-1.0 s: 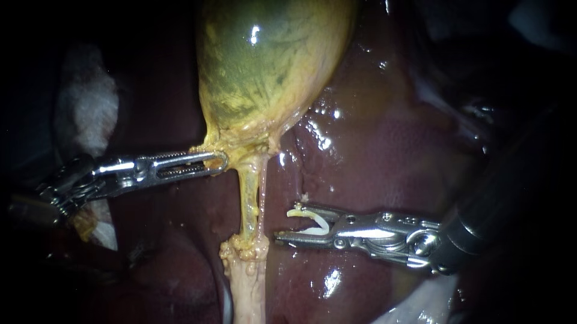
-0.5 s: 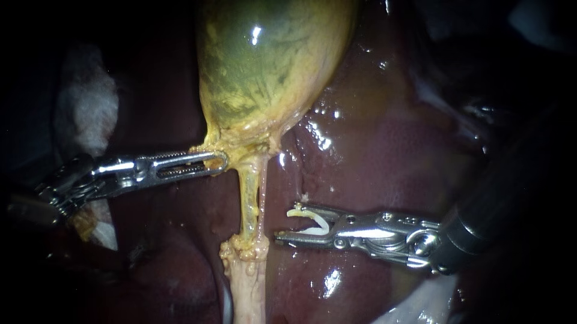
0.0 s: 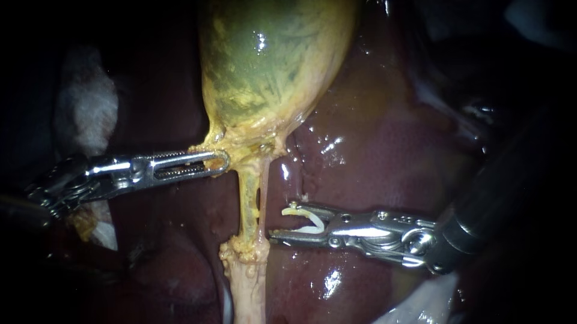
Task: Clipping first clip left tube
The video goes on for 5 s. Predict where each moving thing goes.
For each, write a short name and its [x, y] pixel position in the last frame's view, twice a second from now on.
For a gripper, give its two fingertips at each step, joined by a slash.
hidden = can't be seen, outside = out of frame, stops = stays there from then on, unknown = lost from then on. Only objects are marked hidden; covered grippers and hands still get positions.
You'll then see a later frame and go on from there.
white surgical clip: [306, 221] [293, 219] [280, 220] [272, 223] [265, 221] [265, 219] [266, 217] [266, 215] [267, 213] [262, 215] [253, 220]
right gripper: [289, 204]/[270, 234] [278, 202]/[257, 230] [267, 204]/[244, 230] [260, 207]/[236, 235] [253, 205]/[229, 233] [254, 203]/[229, 230] [254, 201]/[228, 227] [255, 199]/[229, 225] [256, 197]/[232, 223] [251, 199]/[228, 226] [243, 204]/[220, 231]

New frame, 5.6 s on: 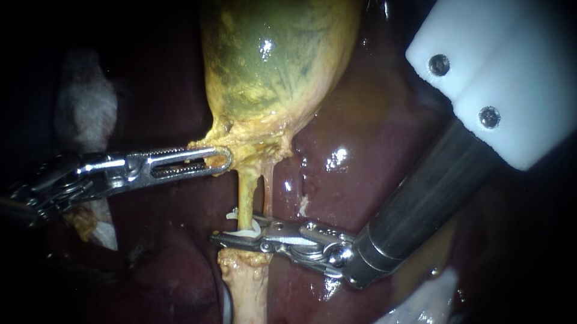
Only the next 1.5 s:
right gripper: [234, 211]/[211, 238] [231, 213]/[215, 234] [229, 216]/[218, 231] [226, 219]/[222, 228]

